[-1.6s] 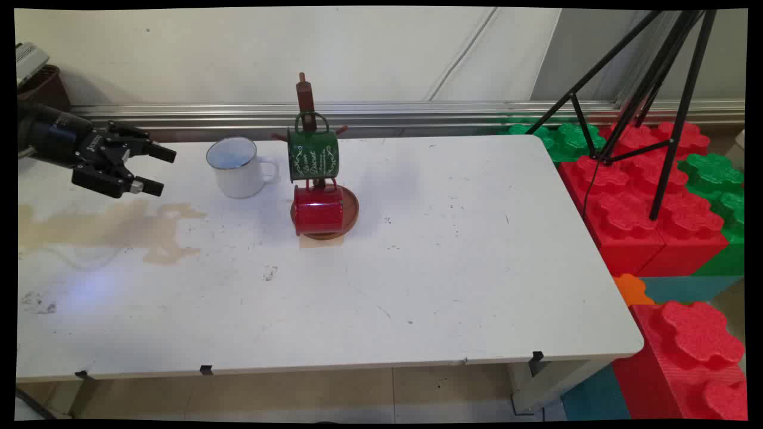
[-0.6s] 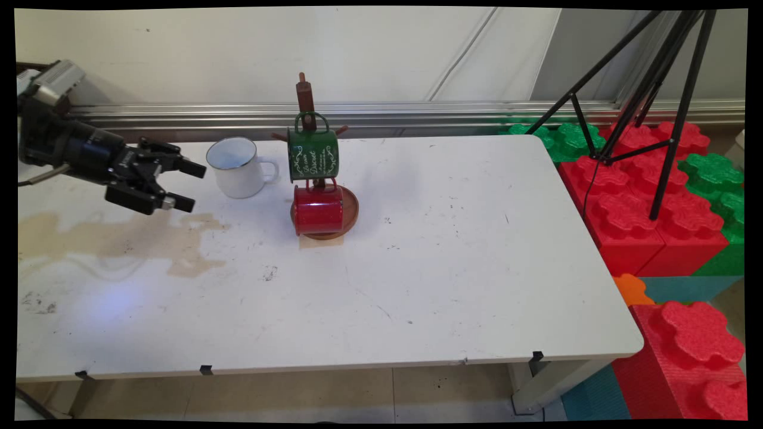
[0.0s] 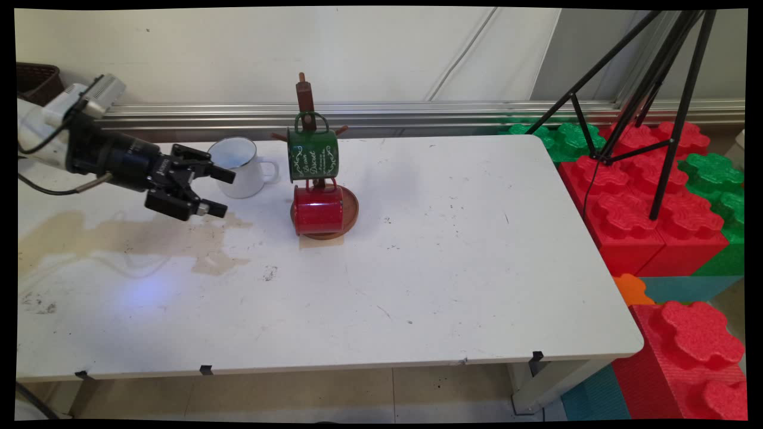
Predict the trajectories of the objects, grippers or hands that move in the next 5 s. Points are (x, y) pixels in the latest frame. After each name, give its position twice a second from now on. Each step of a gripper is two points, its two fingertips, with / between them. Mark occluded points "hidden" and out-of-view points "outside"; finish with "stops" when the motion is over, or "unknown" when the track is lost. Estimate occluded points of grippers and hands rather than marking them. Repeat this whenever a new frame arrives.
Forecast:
black robot gripper: (235, 178)/(225, 211) (253, 185)/(245, 219) (271, 193)/(265, 226) (284, 194)/(280, 227) (298, 195)/(295, 227) (311, 195)/(310, 228) (318, 196)/(317, 228) (321, 204)/(320, 225) (323, 214)/(323, 220) (322, 215)/(321, 221) (316, 224)/(314, 230)

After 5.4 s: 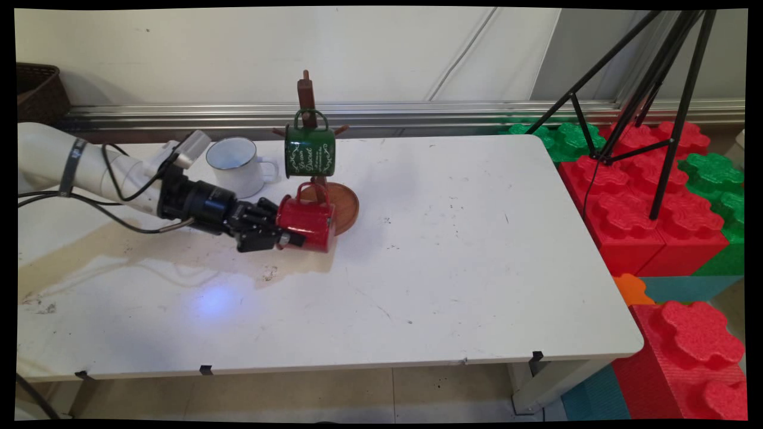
red mug: (306, 222) (280, 231) (243, 230) (201, 223) (167, 215) (148, 216) (144, 223) (153, 232) (164, 241) (174, 243) (187, 248)
black robot gripper: (305, 235)/(303, 241) (278, 245)/(275, 252) (238, 245)/(235, 253) (197, 240)/(193, 247) (163, 231)/(158, 240) (144, 233)/(139, 241) (138, 242)/(133, 249) (146, 250)/(142, 257) (157, 259)/(152, 265) (166, 260)/(161, 267) (166, 248)/(164, 272)

